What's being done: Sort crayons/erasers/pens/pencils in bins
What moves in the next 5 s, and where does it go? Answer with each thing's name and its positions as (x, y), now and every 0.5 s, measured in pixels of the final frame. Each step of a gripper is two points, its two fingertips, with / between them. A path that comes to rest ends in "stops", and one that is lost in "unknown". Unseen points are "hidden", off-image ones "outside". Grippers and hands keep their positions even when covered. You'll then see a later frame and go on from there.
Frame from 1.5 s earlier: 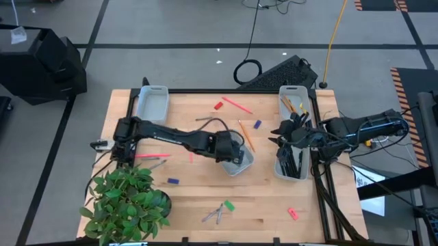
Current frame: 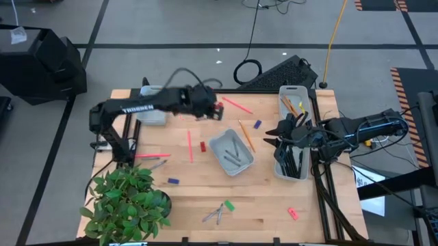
robot's left gripper: (207, 110)/(214, 111) (198, 106)/(203, 112) (198, 114)/(201, 119) (197, 118)/(199, 123) (197, 121)/(197, 122) (200, 117)/(200, 117) (211, 121)/(212, 122) (226, 153)/(227, 154) (230, 155)/(231, 156) (228, 151)/(230, 155) (225, 150)/(228, 157)
robot's right gripper: (263, 139)/(265, 134) (262, 138)/(264, 133) (255, 131)/(258, 126) (251, 135)/(254, 130) (251, 135)/(254, 130) (255, 133)/(257, 128) (261, 132)/(264, 127) (263, 134)/(265, 129) (264, 162)/(263, 156) (259, 169)/(259, 163) (257, 160)/(258, 154)

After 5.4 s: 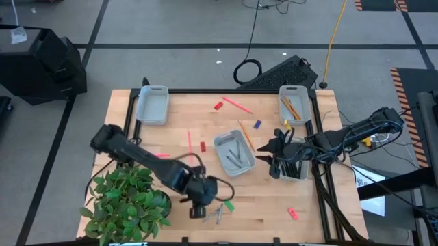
gray crayon: (211, 215) hidden hidden (209, 210) (201, 205) (195, 202) (194, 199) hidden hidden hidden hidden
robot's left gripper: (209, 191)/(209, 199) (215, 209)/(216, 216) (211, 207)/(213, 213) (205, 196)/(207, 201) (198, 198)/(201, 201) (192, 198)/(195, 200) (195, 191)/(196, 193) (208, 174)/(209, 175) (239, 147)/(240, 148) (249, 145)/(250, 146) (248, 148)/(249, 149)
robot's right gripper: (255, 157)/(256, 151) (254, 156)/(256, 150) (255, 157)/(256, 151) (255, 161)/(256, 155) (256, 161)/(257, 155) (256, 160)/(257, 155) (256, 157)/(257, 151) (258, 154)/(259, 148) (258, 154)/(259, 148) (257, 154)/(258, 148) (256, 148)/(258, 142)

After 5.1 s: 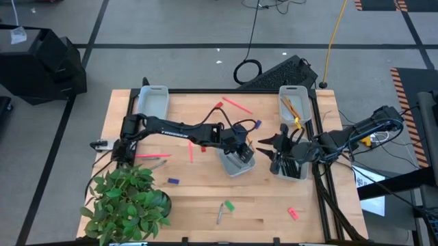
robot's left gripper: (248, 147)/(249, 148) (236, 149)/(237, 150) (232, 148)/(234, 148) (233, 148)/(239, 151) (225, 177)/(229, 186) (215, 215)/(220, 224) (219, 209)/(227, 213) (214, 207)/(222, 209) (238, 203)/(242, 206) (261, 220)/(262, 221) (228, 203)/(232, 205)
robot's right gripper: (256, 148)/(258, 142) (256, 150)/(258, 144) (254, 150)/(256, 143) (256, 157)/(258, 147) (256, 159)/(257, 149) (256, 159)/(257, 148) (255, 156)/(258, 146) (255, 156)/(258, 146) (256, 156)/(257, 145) (258, 150)/(261, 140) (261, 152)/(263, 141)

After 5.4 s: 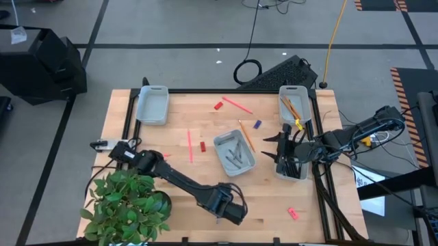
gray crayon: (220, 214) (219, 213) (215, 212) (211, 209) hidden hidden hidden hidden (242, 157) stops
robot's left gripper: (220, 206)/(227, 208) (222, 212)/(227, 214) (211, 205)/(216, 207) (212, 204)/(212, 204) (216, 189)/(216, 189) (235, 150)/(236, 151) (240, 146)/(241, 146) (236, 152)/(237, 152) (233, 148)/(237, 150) (198, 147)/(203, 150) (162, 160)/(166, 163)
robot's right gripper: (261, 152)/(263, 141) (261, 152)/(263, 141) (261, 152)/(263, 141) (261, 153)/(262, 142) (272, 177)/(270, 166) (272, 178)/(270, 166) (272, 178)/(270, 166) (272, 179)/(271, 168) (272, 181)/(270, 170) (269, 179)/(266, 168) (268, 179)/(266, 167)

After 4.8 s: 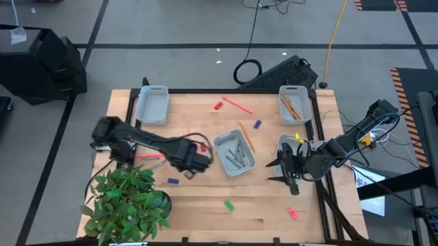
gray crayon: (158, 165) hidden hidden hidden hidden (207, 145) hidden hidden hidden (224, 146) (224, 146)
robot's left gripper: (175, 158)/(178, 162) (150, 164)/(153, 168) (151, 162)/(154, 166) (154, 162)/(156, 165) (161, 160)/(162, 162) (201, 151)/(202, 152) (229, 145)/(229, 146) (237, 152)/(238, 153) (233, 154)/(235, 156) (224, 151)/(228, 157) (179, 160)/(181, 167)
robot's right gripper: (268, 179)/(266, 168) (266, 175)/(265, 164) (263, 168)/(263, 158) (261, 164)/(262, 154) (261, 164)/(262, 154) (261, 157)/(262, 146) (260, 154)/(262, 144) (270, 156)/(271, 147) stops

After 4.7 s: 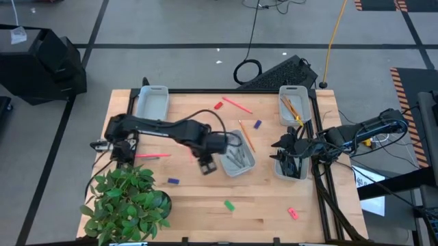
pink pen: (153, 155) (153, 155) (153, 155) (153, 155) (153, 155) (166, 149) (179, 143) (188, 140) stops
robot's left gripper: (204, 152)/(207, 159) (164, 159)/(166, 166) (146, 156)/(147, 163) (150, 154)/(151, 161) (146, 156)/(147, 162) (149, 161)/(149, 163) (171, 164)/(171, 166) (192, 168)/(192, 172) (189, 171)/(190, 177) (182, 171)/(183, 176) (183, 172)/(183, 173)

